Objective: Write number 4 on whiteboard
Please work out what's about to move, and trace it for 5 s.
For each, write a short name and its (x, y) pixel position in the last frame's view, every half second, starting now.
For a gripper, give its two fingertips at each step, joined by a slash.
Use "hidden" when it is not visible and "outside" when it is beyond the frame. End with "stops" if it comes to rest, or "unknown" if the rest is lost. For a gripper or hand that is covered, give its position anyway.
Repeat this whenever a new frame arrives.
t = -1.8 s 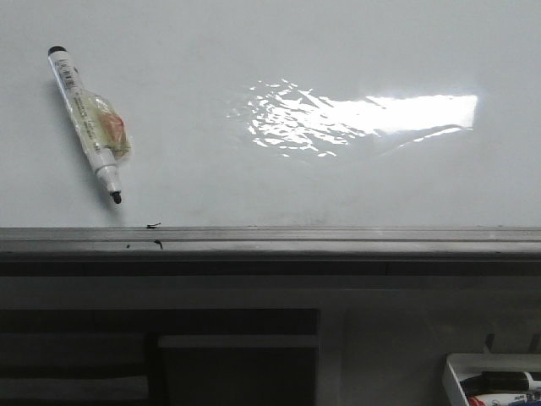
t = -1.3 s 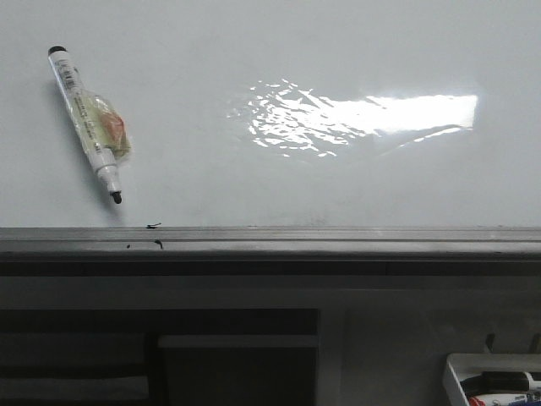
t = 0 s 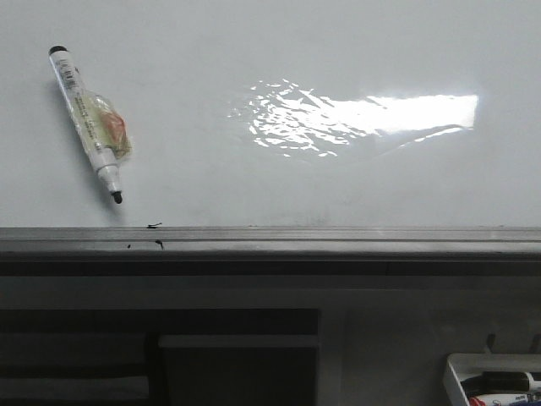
white marker with taped magnet: (91, 124) (91, 124) (91, 124) (93, 123) (94, 123) (91, 124) (114, 121) (170, 115) (226, 128) (250, 169) (255, 140)
left gripper: outside outside outside outside outside (103, 101)/(47, 90) (145, 151)/(95, 102) (179, 172)/(144, 136) (212, 204)/(191, 173) (228, 223)/(213, 184) (178, 164)/(150, 118)
right gripper: outside outside outside outside outside outside outside outside (485, 112)/(506, 120) (216, 137)/(289, 129) (227, 106)/(288, 103)

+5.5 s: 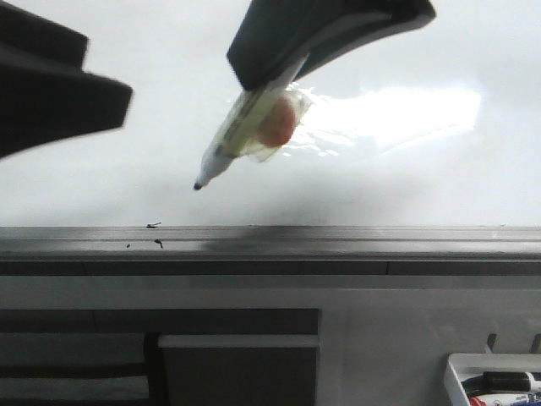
white marker with taped magnet: (260, 112) (261, 96) (261, 80) (295, 47) (322, 57) (283, 106) (245, 119) (236, 126) (205, 127) (150, 125) (109, 124)
left gripper: (128, 105)/(86, 52) (90, 88)/(52, 50) (52, 71)/(18, 48) (36, 64)/(4, 46) (36, 64)/(4, 46) (90, 120)/(49, 78) (185, 168)/(144, 117) (224, 177)/(194, 137) (199, 173)/(177, 126) (158, 163)/(141, 100) (133, 155)/(116, 79)
right gripper: (238, 74)/(287, 78) (239, 62)/(282, 68) (241, 50)/(277, 58) outside (298, 61)/(334, 68) (263, 71)/(302, 77) (215, 80)/(262, 85) (201, 84)/(251, 88) outside outside outside

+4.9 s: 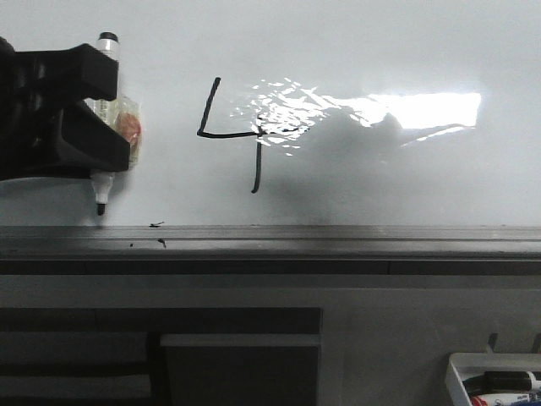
white marker with taped magnet: (111, 124) (105, 125) (102, 125) stops
left gripper: (128, 156)/(116, 80) (109, 126)/(87, 75) (27, 52)/(8, 66) outside outside outside outside outside outside outside outside

